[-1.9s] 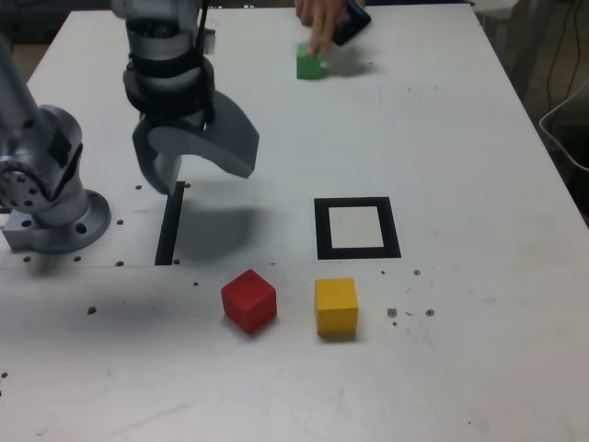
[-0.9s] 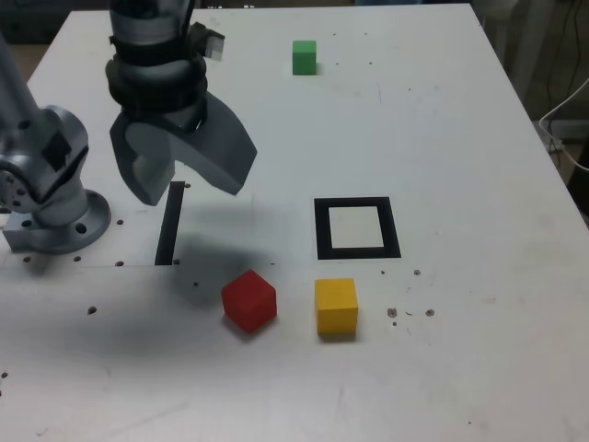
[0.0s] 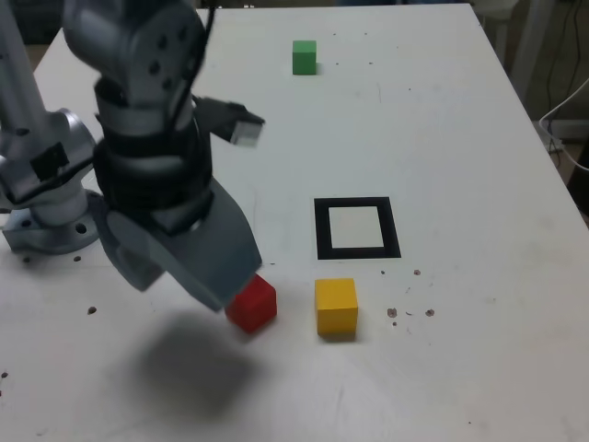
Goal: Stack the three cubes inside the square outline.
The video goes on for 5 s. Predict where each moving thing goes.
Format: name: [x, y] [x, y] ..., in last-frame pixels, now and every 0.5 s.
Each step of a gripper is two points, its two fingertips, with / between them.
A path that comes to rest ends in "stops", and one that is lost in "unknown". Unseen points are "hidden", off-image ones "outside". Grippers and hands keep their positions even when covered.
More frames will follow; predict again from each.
red cube: [249, 301] [248, 301] [247, 302] [244, 301] [233, 296] [227, 285] [259, 236] [311, 205] [327, 210] [344, 214] [351, 215]
gripper: [241, 319]/[163, 274] [270, 340]/[196, 296] [268, 328]/[208, 294] [260, 323]/[217, 300] [242, 309]/[218, 297] [231, 293]/[215, 285] [262, 242]/[245, 235] [321, 210]/[304, 208] [358, 215]/[341, 214] [354, 217]/[338, 216] [373, 222]/[339, 220]

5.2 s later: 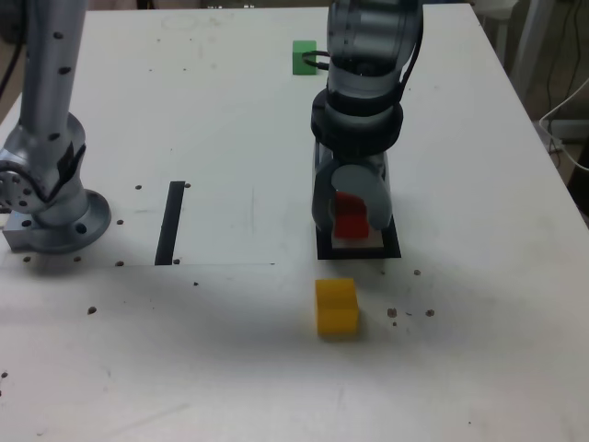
yellow cube: [336, 306] [336, 306] [336, 306] [336, 306] [336, 306] [336, 306] [336, 306] [336, 306] [334, 305] [331, 304] [329, 281]
gripper: [389, 223]/[338, 220] [414, 217]/[334, 211] [412, 214]/[329, 208] [409, 212]/[325, 205] [392, 202]/[300, 191] [388, 239]/[289, 231] [390, 307]/[294, 297] [381, 330]/[304, 322] [355, 320]/[307, 316] [330, 310]/[314, 309] [330, 287]/[314, 287]

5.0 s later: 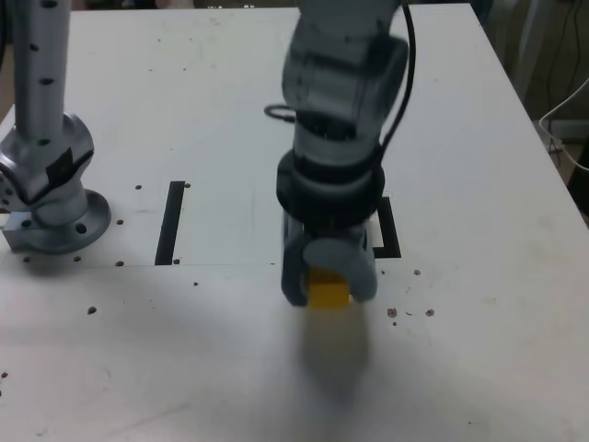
yellow cube: [329, 281] [350, 207] [350, 188] [353, 191] [356, 189] [358, 191] stops
gripper: [330, 287]/[314, 287] [353, 215]/[338, 214] [351, 196]/[337, 196] [353, 198]/[339, 197] [370, 198]/[343, 197] [422, 204]/[340, 196] [418, 198]/[335, 189] [405, 172]/[319, 165] [397, 122]/[312, 120] [375, 62]/[298, 65] [370, 36]/[301, 38]

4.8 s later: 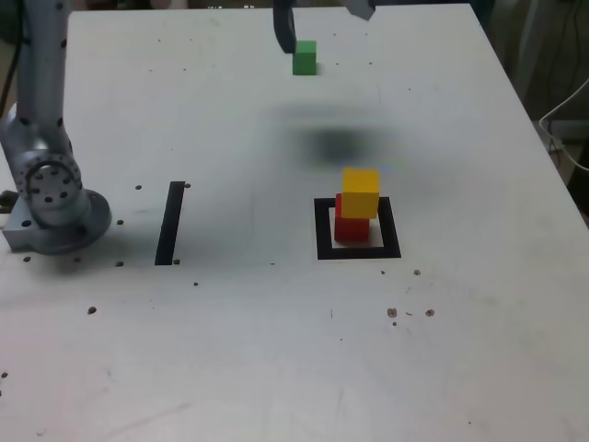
green cube: [305, 57] [305, 57] [305, 57] [305, 57] [305, 57] [308, 58] [312, 53] [315, 28] [325, 13] [327, 57] [331, 110]
gripper: [368, 41]/[296, 43] [359, 36]/[296, 38] [337, 39]/[280, 37] [337, 63]/[282, 59] [335, 64]/[289, 60] [318, 67]/[297, 66] [310, 66]/[304, 66] [310, 46]/[305, 46] [328, 11]/[322, 11] [323, 69]/[316, 69] [328, 121]/[321, 121]

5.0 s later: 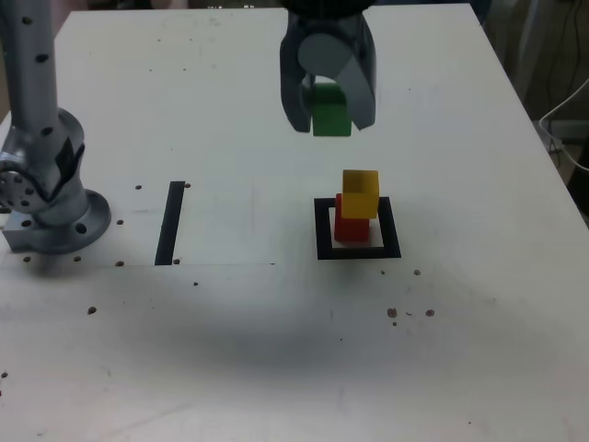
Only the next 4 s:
green cube: [331, 110] [353, 144] [353, 150] [353, 156] [353, 161] [358, 165] stops
gripper: [328, 121]/[321, 121] [351, 155]/[343, 155] [358, 170]/[348, 169] [367, 173]/[343, 171] [386, 178]/[339, 172] [411, 182]/[343, 174] [418, 178]/[330, 169] [414, 173]/[326, 164] [372, 143]/[279, 133]

